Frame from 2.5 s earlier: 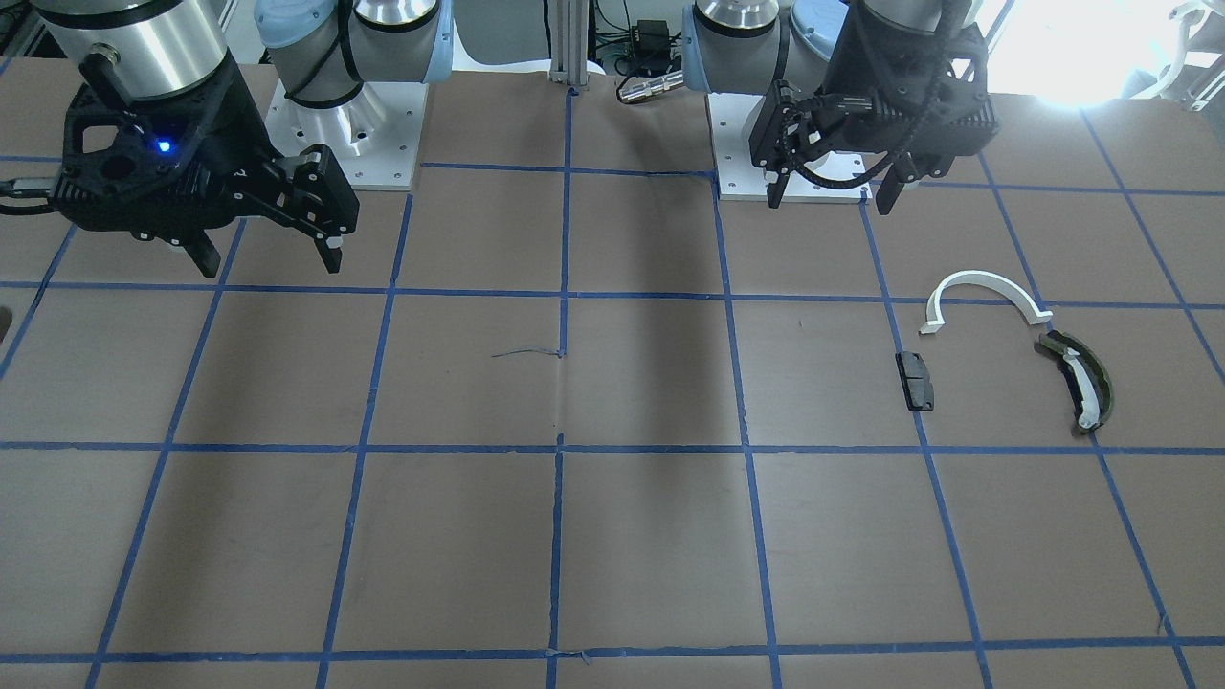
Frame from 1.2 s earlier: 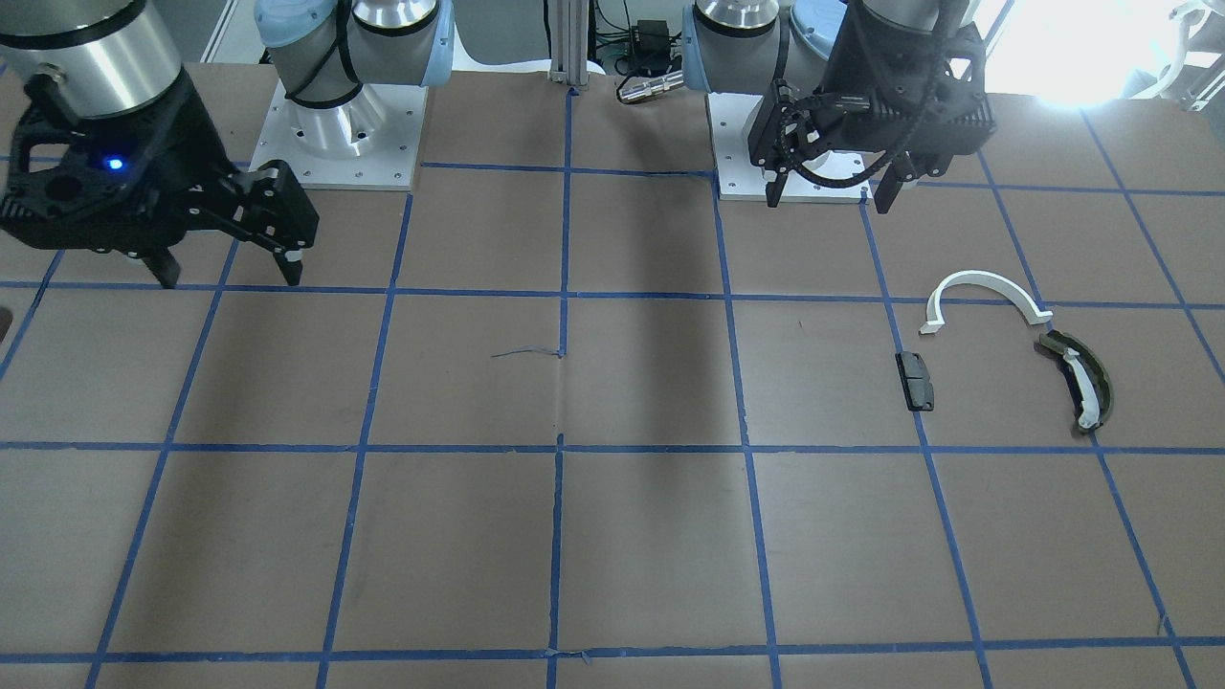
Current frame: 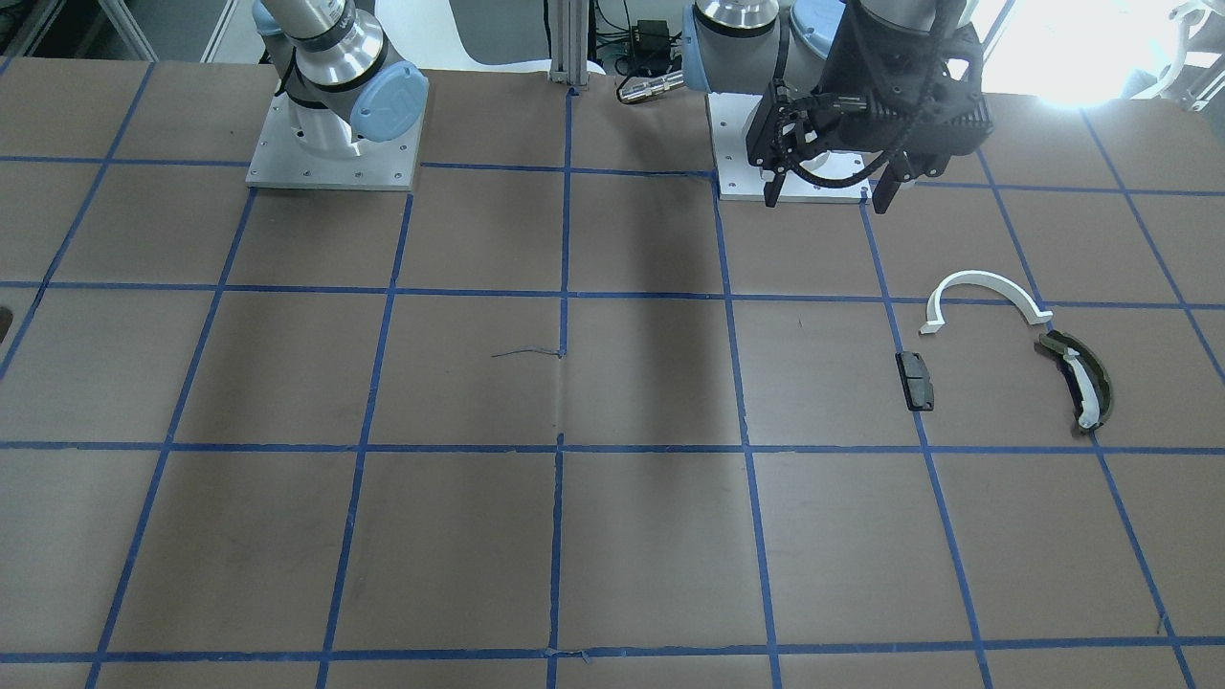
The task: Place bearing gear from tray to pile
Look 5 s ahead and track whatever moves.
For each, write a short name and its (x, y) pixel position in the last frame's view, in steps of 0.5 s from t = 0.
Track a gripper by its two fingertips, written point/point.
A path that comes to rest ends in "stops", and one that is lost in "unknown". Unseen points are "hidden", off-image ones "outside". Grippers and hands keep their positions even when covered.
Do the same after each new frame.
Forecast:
robot's right gripper: outside outside outside outside outside outside outside outside (59, 404)/(33, 412) (383, 424)/(360, 427) (535, 439)/(515, 440)

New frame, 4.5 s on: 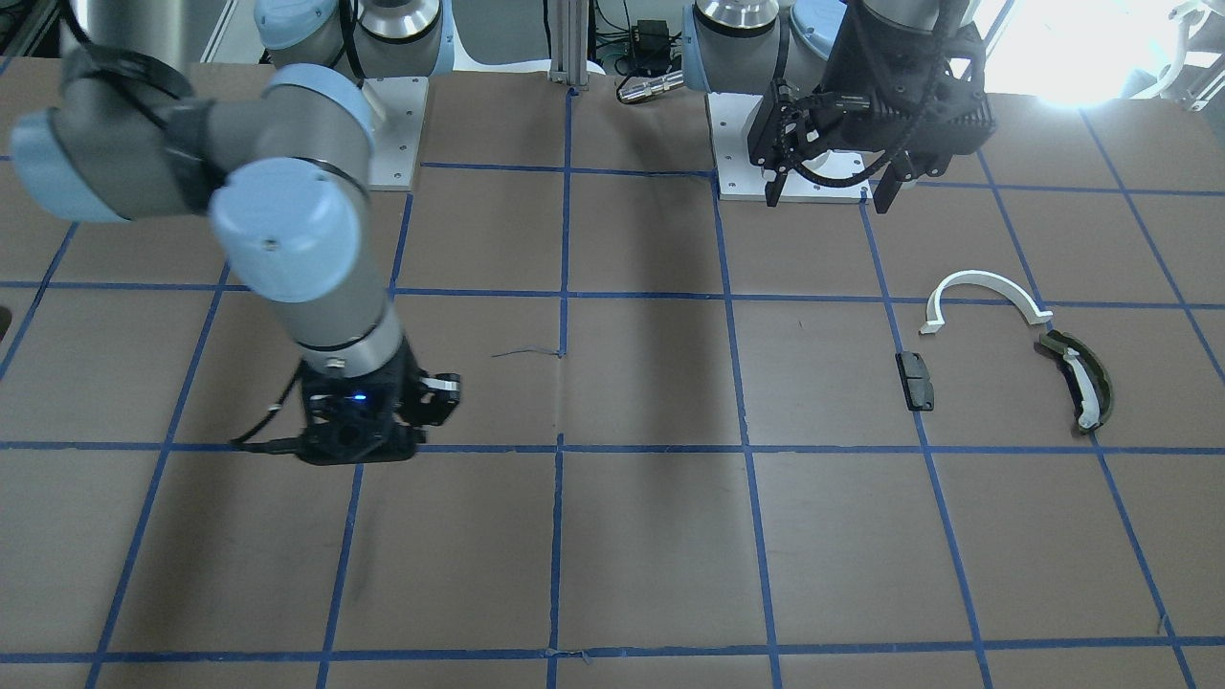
robot's left gripper: (873, 207)/(774, 201) (874, 207)/(775, 200) (873, 208)/(774, 201) (869, 210)/(770, 203) (833, 246)/(740, 238) (702, 329)/(620, 329) (636, 396)/(565, 403) (609, 418)/(542, 426) (607, 431)/(540, 439) (606, 435)/(545, 443) (600, 438)/(551, 444)
robot's right gripper: (402, 428)/(380, 430) (539, 438)/(520, 439) (571, 424)/(553, 425) (583, 422)/(539, 426) (452, 408)/(367, 412) (187, 394)/(84, 392) outside outside outside outside outside

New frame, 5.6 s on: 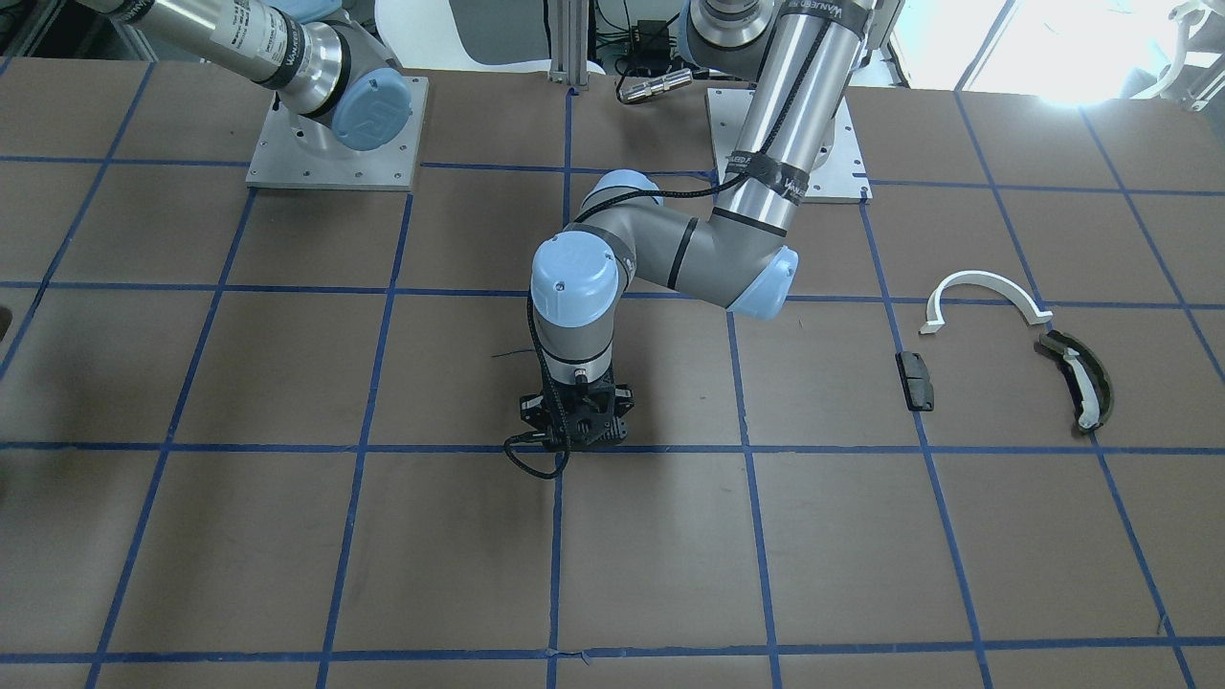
robot's left gripper: (587, 439)/(564, 442) (589, 441)/(572, 444) (727, 456)/(709, 456) (933, 452)/(915, 448) (1061, 411)/(1043, 407) (1024, 390)/(1008, 387) (1021, 393)/(988, 385) (1048, 421)/(990, 405) (987, 441)/(926, 421) (878, 445)/(815, 428) (708, 429)/(647, 421)
robot's right gripper: outside outside outside outside outside (273, 378)/(251, 376) (493, 413)/(476, 410) (570, 426)/(553, 424) (574, 423)/(518, 415) (484, 367)/(398, 353) (343, 289)/(240, 272)

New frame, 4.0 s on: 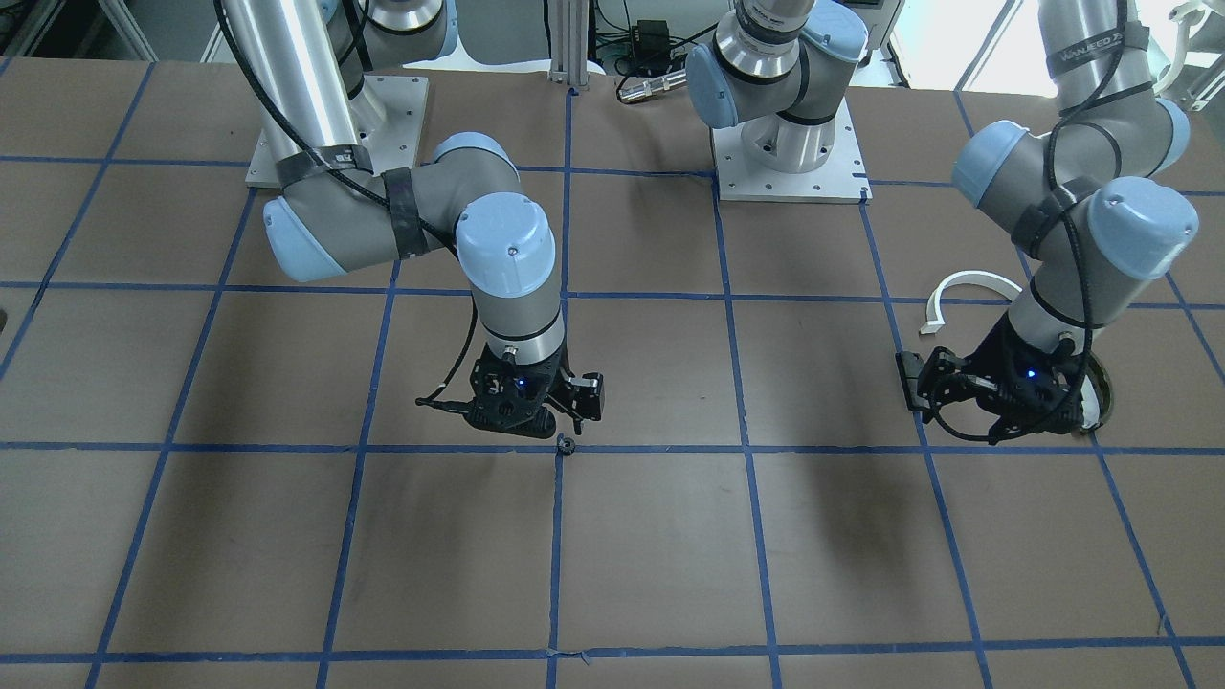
robot's left gripper: (988, 440)/(927, 420) (881, 445)/(818, 428) (711, 429)/(650, 421) (609, 431)/(546, 428) (586, 440)/(544, 440) (586, 446)/(545, 447) (583, 449)/(549, 451) (578, 448)/(561, 449) (700, 437)/(682, 436) (914, 406)/(896, 401) (1005, 379)/(989, 374)
robot's right gripper: (575, 424)/(520, 415) (487, 369)/(401, 356) (346, 290)/(243, 273) (293, 277)/(183, 266) (292, 276)/(182, 265) (295, 277)/(186, 267) (307, 286)/(200, 278) (316, 284)/(210, 278) (316, 284)/(210, 278) (319, 283)/(213, 278) (327, 281)/(222, 276)

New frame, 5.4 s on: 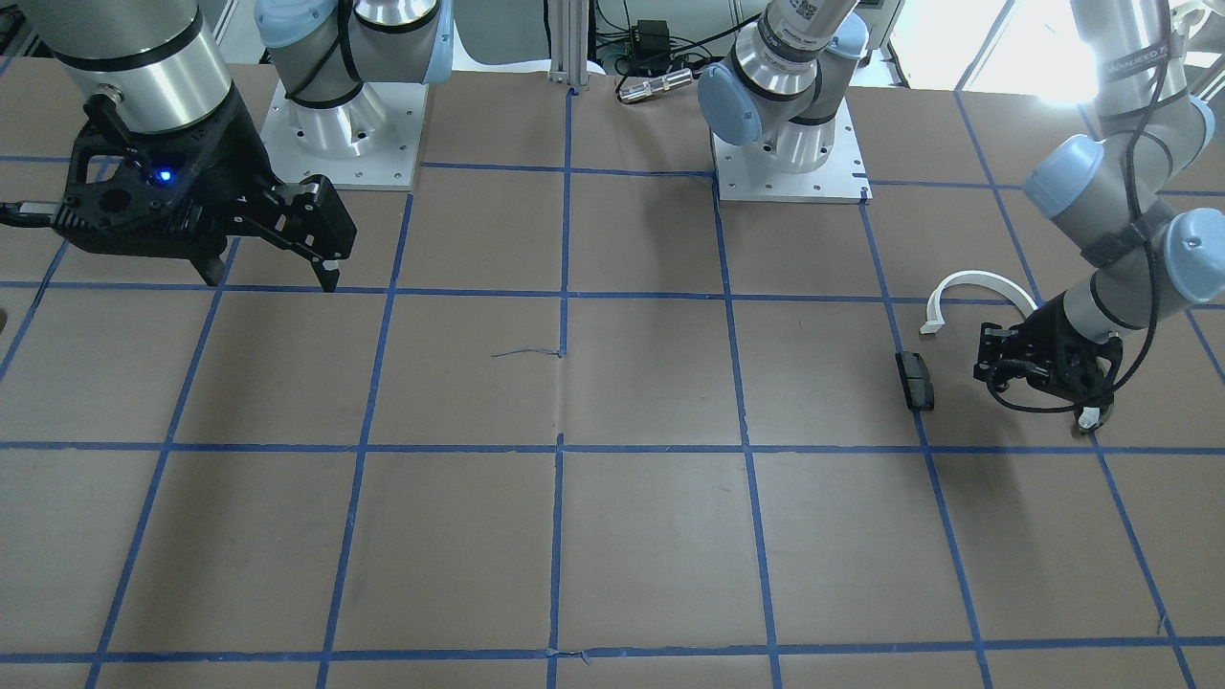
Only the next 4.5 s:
robot's left gripper: (991, 381)/(976, 376) (982, 385)/(967, 381) (984, 388)/(969, 383) (993, 392)/(977, 388) (1016, 397)/(968, 386) (964, 403)/(902, 388) (882, 360)/(806, 349) (851, 271)/(758, 260) (861, 236)/(764, 224) (864, 219)/(767, 207)

